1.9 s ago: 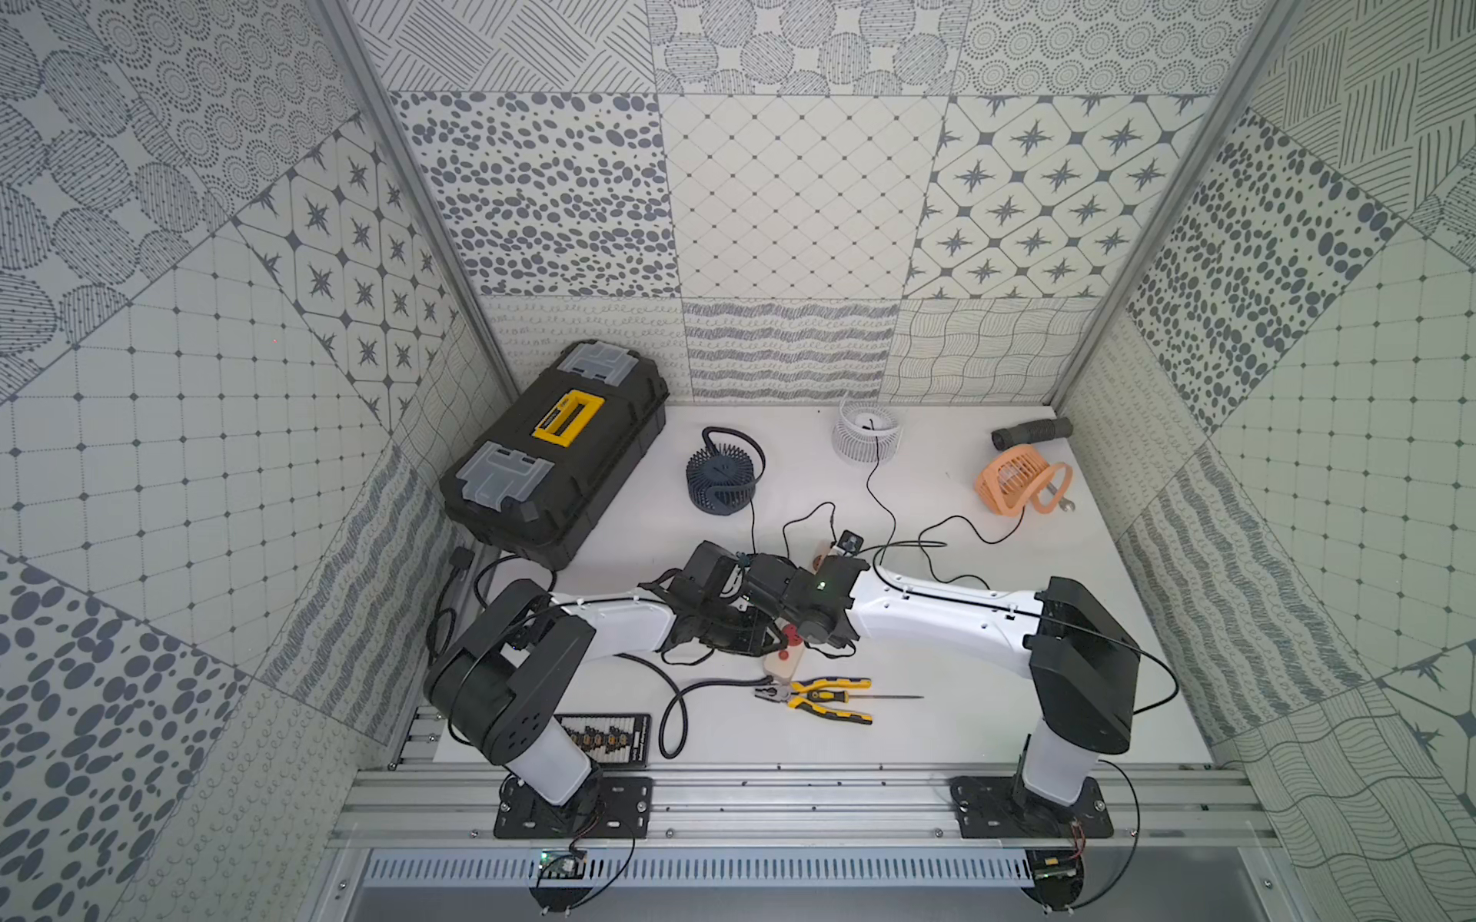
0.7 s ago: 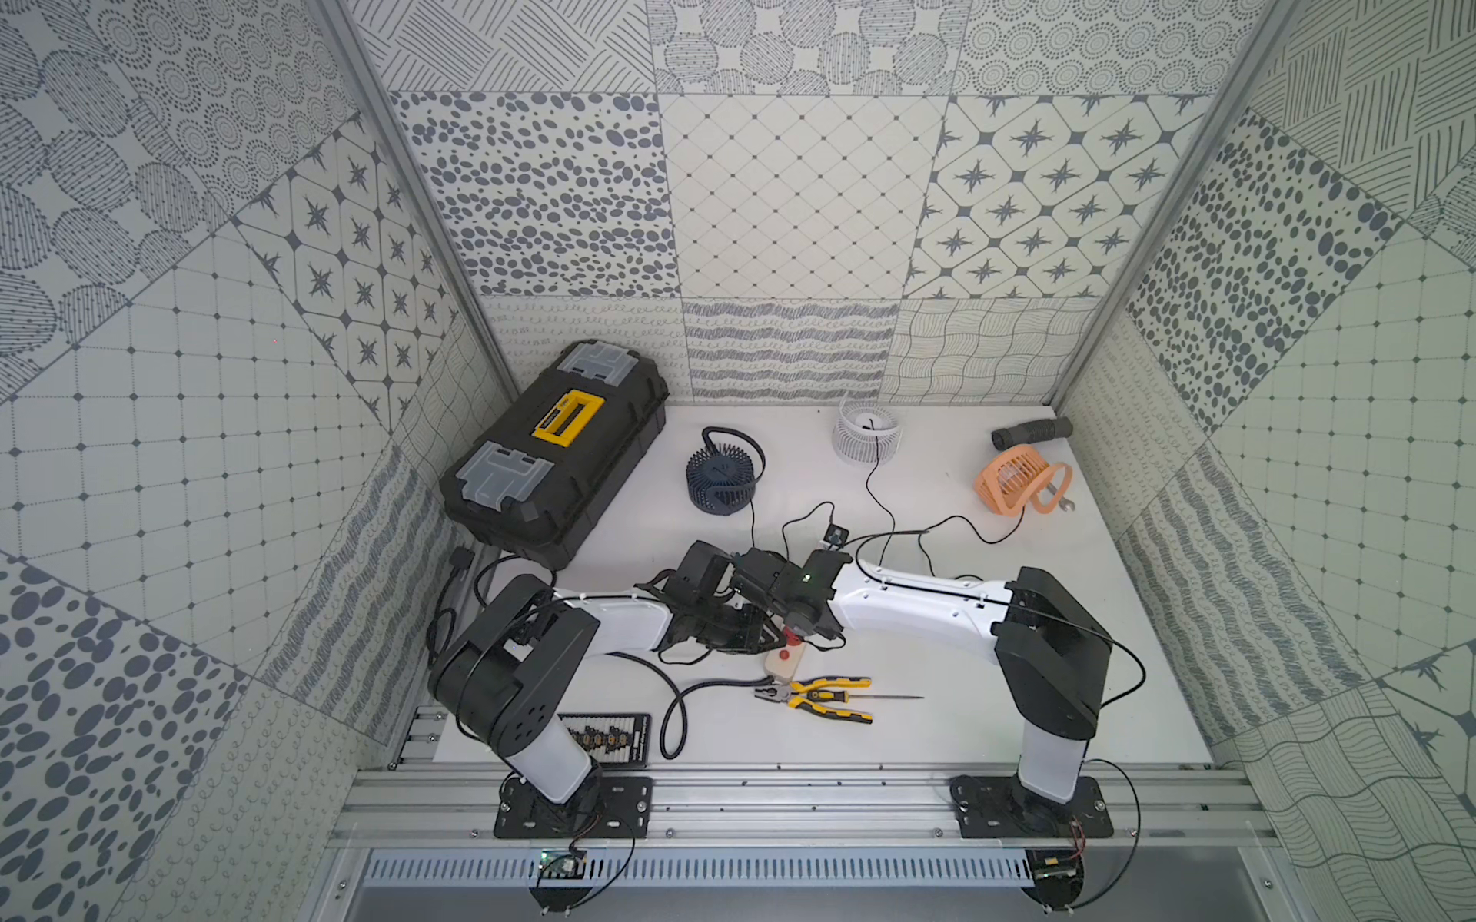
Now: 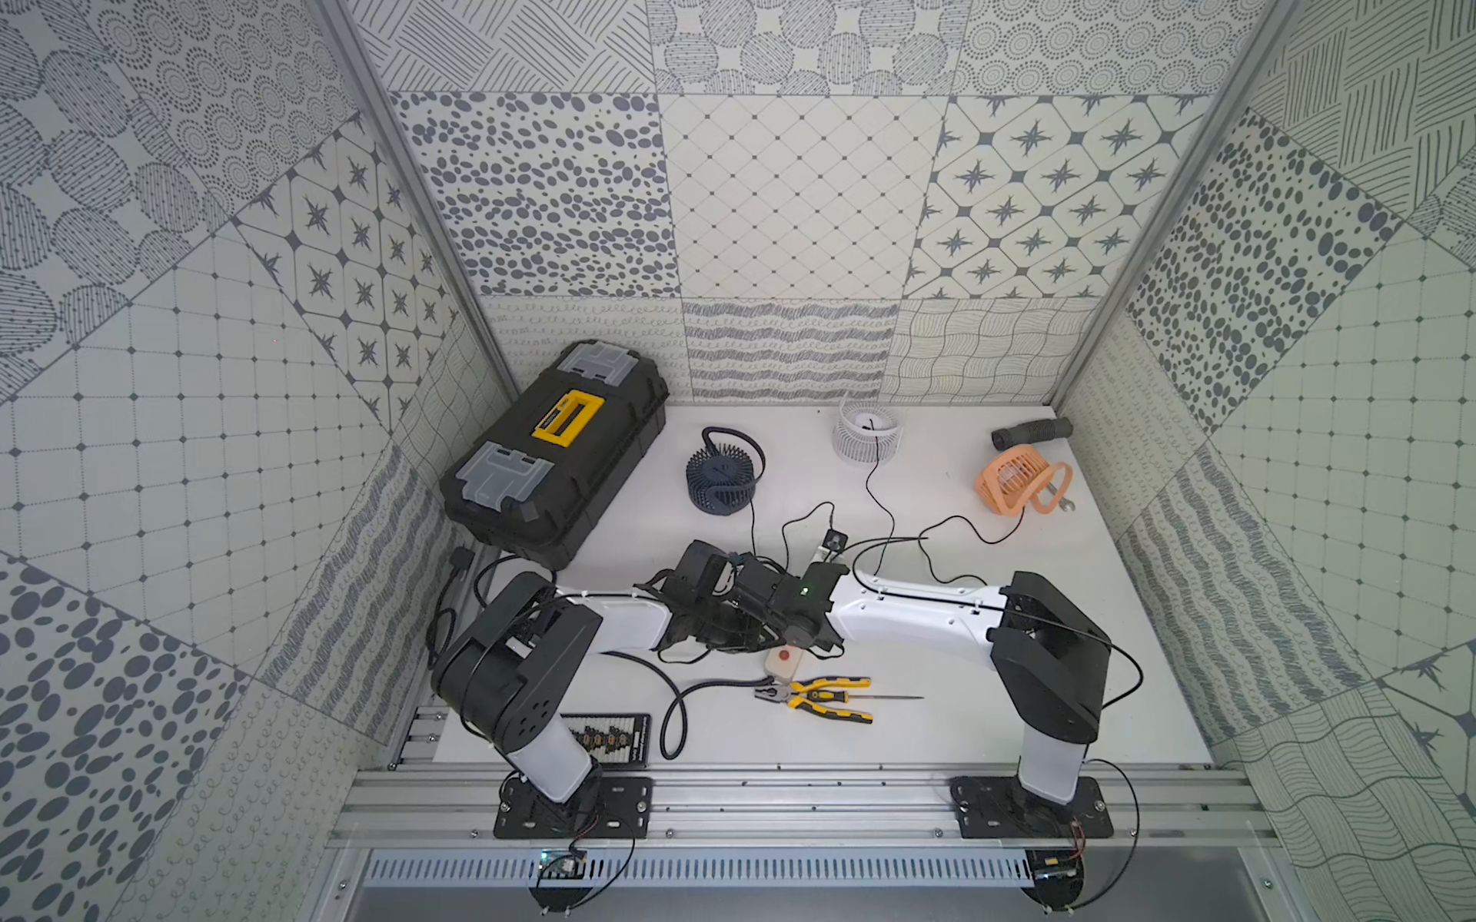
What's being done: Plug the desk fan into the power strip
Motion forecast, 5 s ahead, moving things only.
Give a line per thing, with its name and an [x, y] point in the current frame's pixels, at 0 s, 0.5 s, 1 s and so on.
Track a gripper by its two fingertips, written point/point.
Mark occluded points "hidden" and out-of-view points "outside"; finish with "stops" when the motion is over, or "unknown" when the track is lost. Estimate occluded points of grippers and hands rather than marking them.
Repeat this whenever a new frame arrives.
robot's left gripper: [773, 641]/[783, 639] [773, 641]/[783, 638] [774, 640]/[784, 638] [774, 639]/[784, 637] [775, 637]/[784, 635] [771, 637]/[783, 634] [764, 611]/[790, 613] [738, 567]/[773, 578] [725, 572]/[763, 586] stops
robot's right gripper: [807, 601]/[822, 607] [807, 603]/[821, 609] [806, 605]/[820, 611] [804, 606]/[819, 611] [805, 606]/[820, 612] [795, 624]/[828, 634] [809, 581]/[863, 606] [1009, 609]/[1060, 657] [1024, 614]/[1071, 661] [1030, 596]/[1067, 627] [1037, 603]/[1061, 624]

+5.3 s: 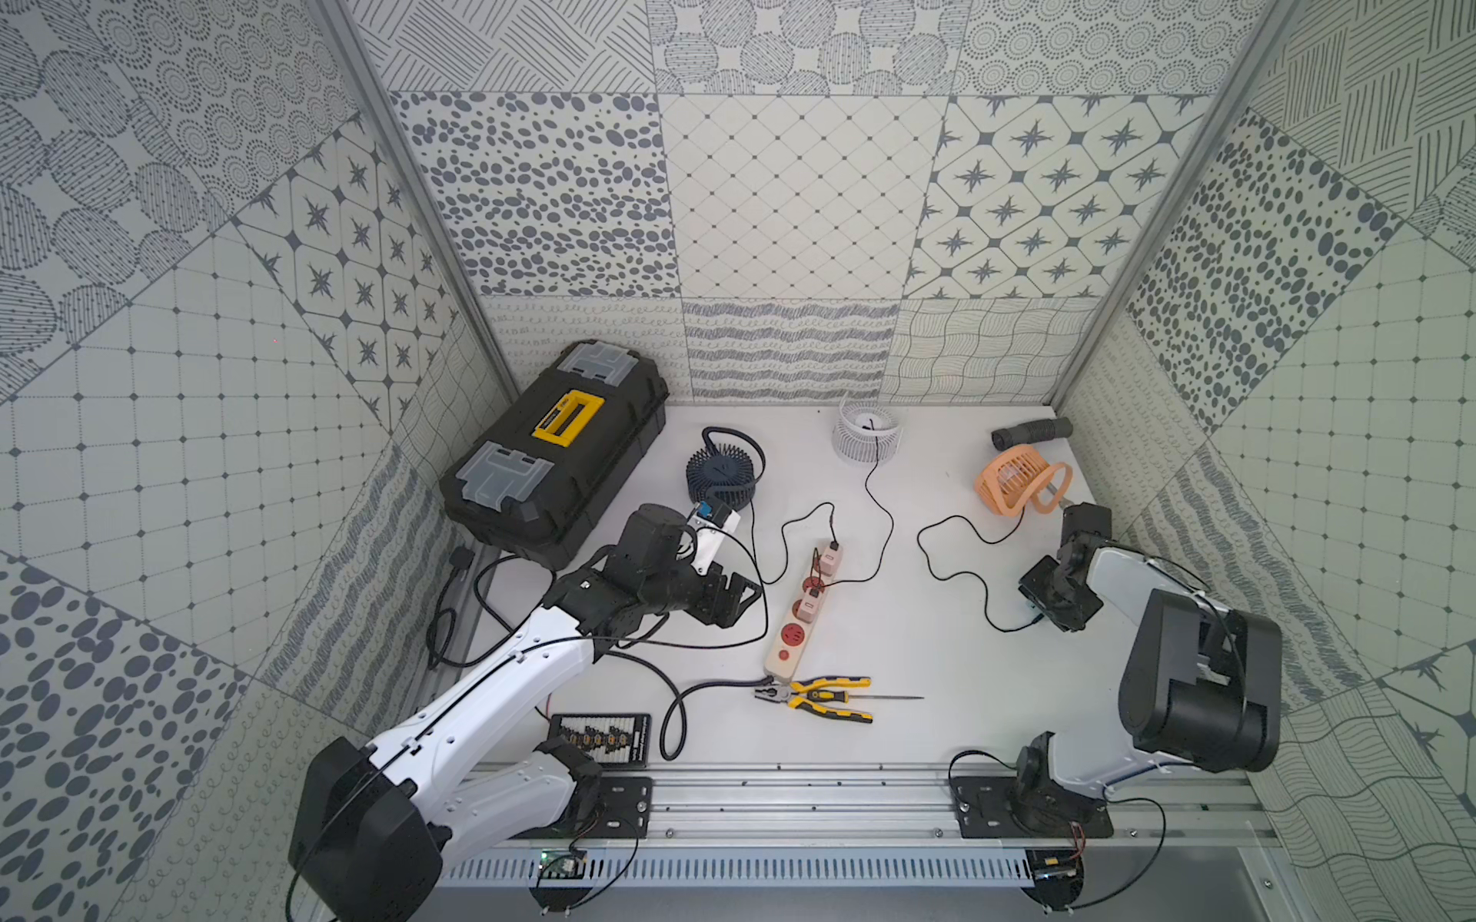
teal plug adapter: [1042, 604] hidden [863, 560] [827, 577] [823, 581] [819, 580] [816, 572] [812, 545] [811, 496] [810, 503] [812, 515]
robot's left gripper: [721, 574]/[759, 589] [752, 571]/[785, 584] [786, 548]/[816, 554] [793, 557]/[820, 559] [799, 584]/[825, 583] [814, 586]/[833, 586] [821, 585]/[832, 586] [791, 547]/[801, 545] [804, 494]/[807, 492] [803, 503]/[803, 505] [805, 515]/[805, 517]
robot's right gripper: [1032, 597]/[1052, 616] [947, 568]/[965, 586] [850, 572]/[872, 566] [821, 589]/[837, 565] [817, 593]/[830, 567] [820, 600]/[833, 575] [827, 603]/[857, 561] [848, 591]/[890, 557] [835, 592]/[843, 571] [837, 535]/[838, 523] [827, 536]/[822, 525]

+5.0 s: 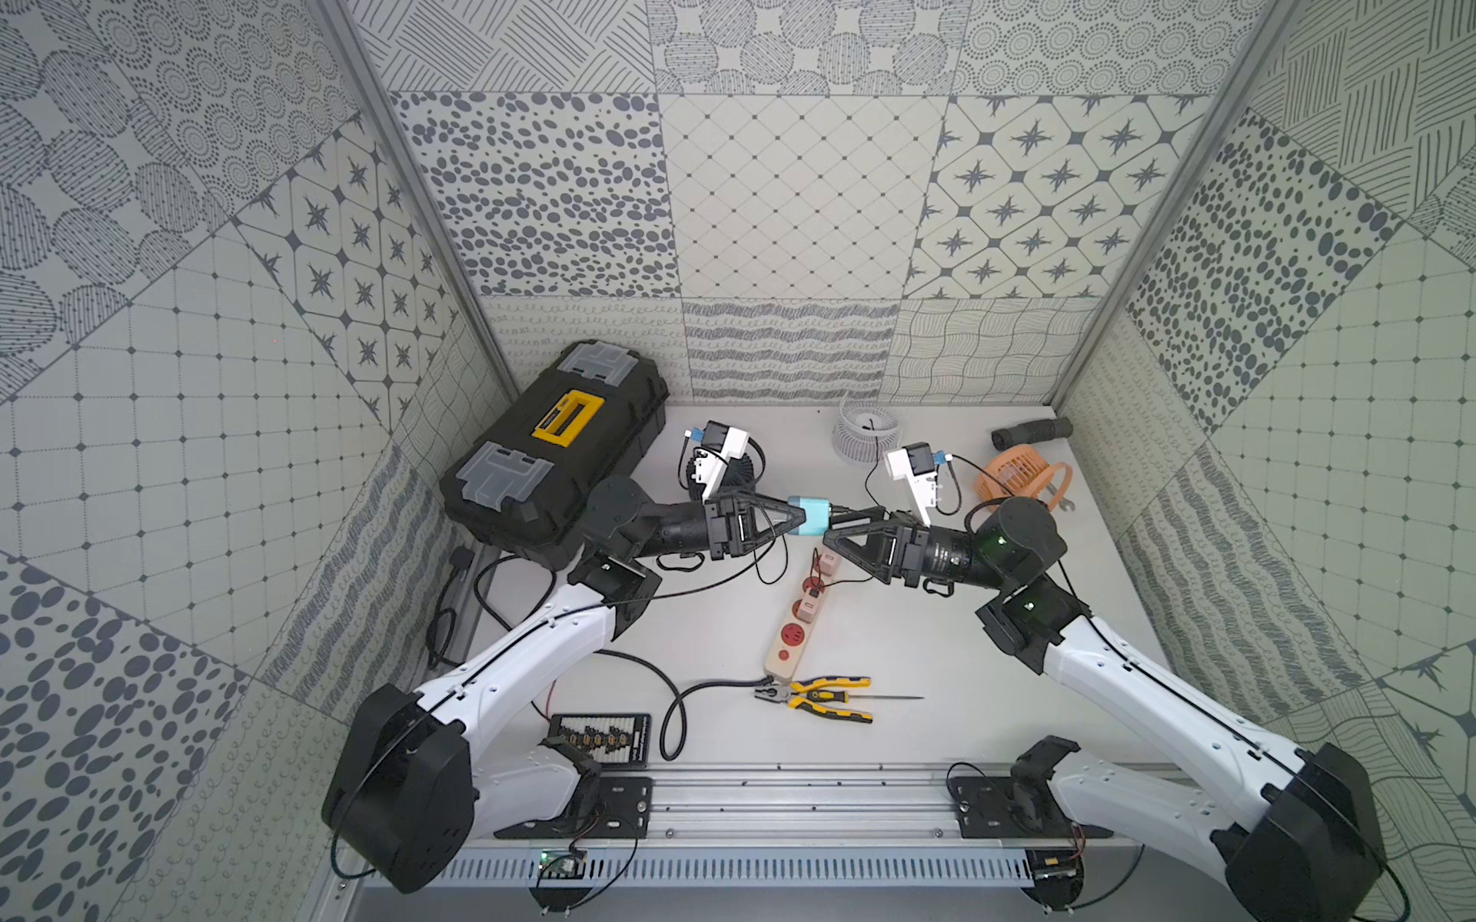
teal plug adapter: [812, 516] [814, 525] [828, 540] [858, 560] [848, 589] [848, 594] [856, 606] [863, 620] hidden hidden hidden
cream power strip with red sockets: [803, 609] [803, 609] [803, 609] [803, 609] [803, 609] [808, 608] [820, 604] [833, 602] stops
robot's left gripper: [805, 515]/[805, 517] [807, 527]/[808, 529] [789, 533]/[801, 540] [738, 588]/[768, 588] [738, 648]/[772, 646] [759, 669]/[778, 667] [795, 664]/[804, 662] [812, 659]/[823, 657] [816, 655]/[824, 653] [816, 645]/[827, 644] [817, 640]/[824, 639]
robot's right gripper: [826, 536]/[821, 525] [814, 533]/[812, 529] [823, 539]/[825, 537] [858, 565]/[866, 564] [849, 596]/[859, 595] [849, 600]/[860, 600] [857, 606]/[868, 607] [849, 625]/[863, 627] stops

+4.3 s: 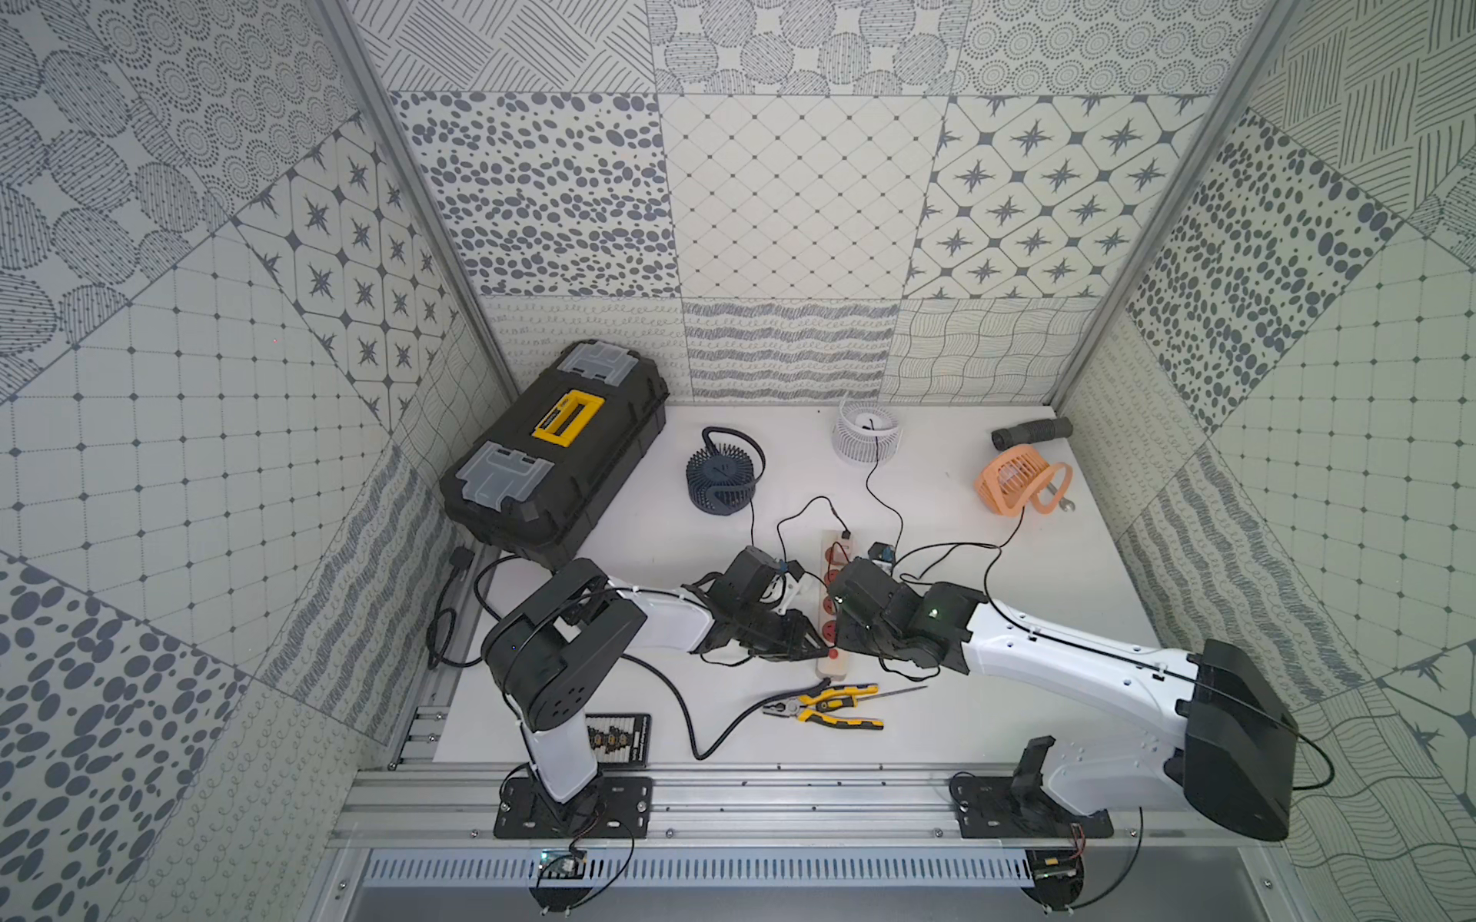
robot's left gripper: [815, 651]/[826, 649] [817, 641]/[825, 640] [817, 640]/[824, 639] [818, 641]/[824, 639] [817, 640]/[824, 639] [817, 639]/[823, 638] [815, 635]/[820, 634] [812, 631]/[820, 629] [780, 606]/[807, 608] [709, 561]/[759, 567] [623, 551]/[678, 546]
robot's right gripper: [845, 623]/[860, 626] [846, 626]/[861, 628] [839, 624]/[855, 626] [839, 624]/[855, 625] [839, 627]/[855, 629] [837, 629]/[852, 631] [836, 629]/[851, 631] [836, 628]/[852, 630] [836, 627]/[890, 633] [928, 552]/[984, 565] [983, 542]/[1035, 563]

